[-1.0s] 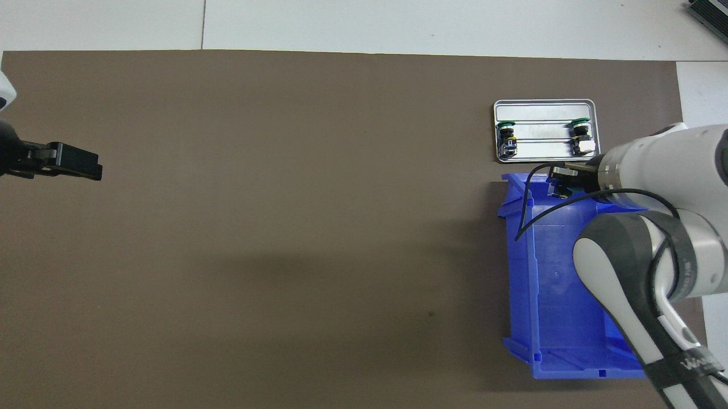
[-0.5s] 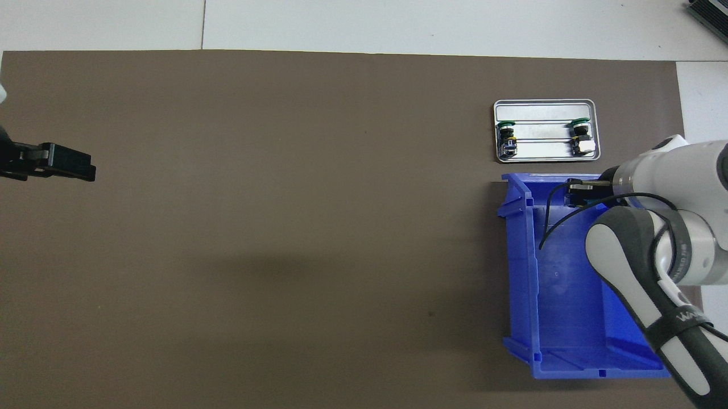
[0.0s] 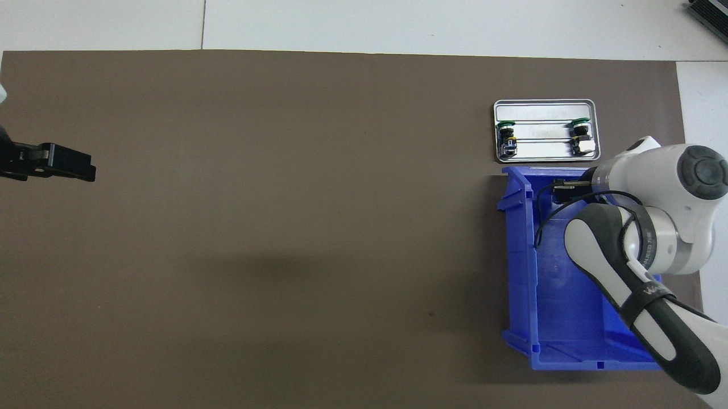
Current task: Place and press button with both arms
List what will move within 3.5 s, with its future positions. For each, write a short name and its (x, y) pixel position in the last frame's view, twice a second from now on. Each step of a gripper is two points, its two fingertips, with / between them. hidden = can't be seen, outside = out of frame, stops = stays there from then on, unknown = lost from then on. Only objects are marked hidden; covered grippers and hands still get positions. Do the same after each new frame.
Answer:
robot's right gripper: (568, 192)/(553, 191) (565, 194)/(551, 194) (576, 192)/(544, 190) (605, 187)/(564, 183) (661, 183)/(608, 177) (698, 175)/(638, 169) (677, 183)/(617, 178) unknown

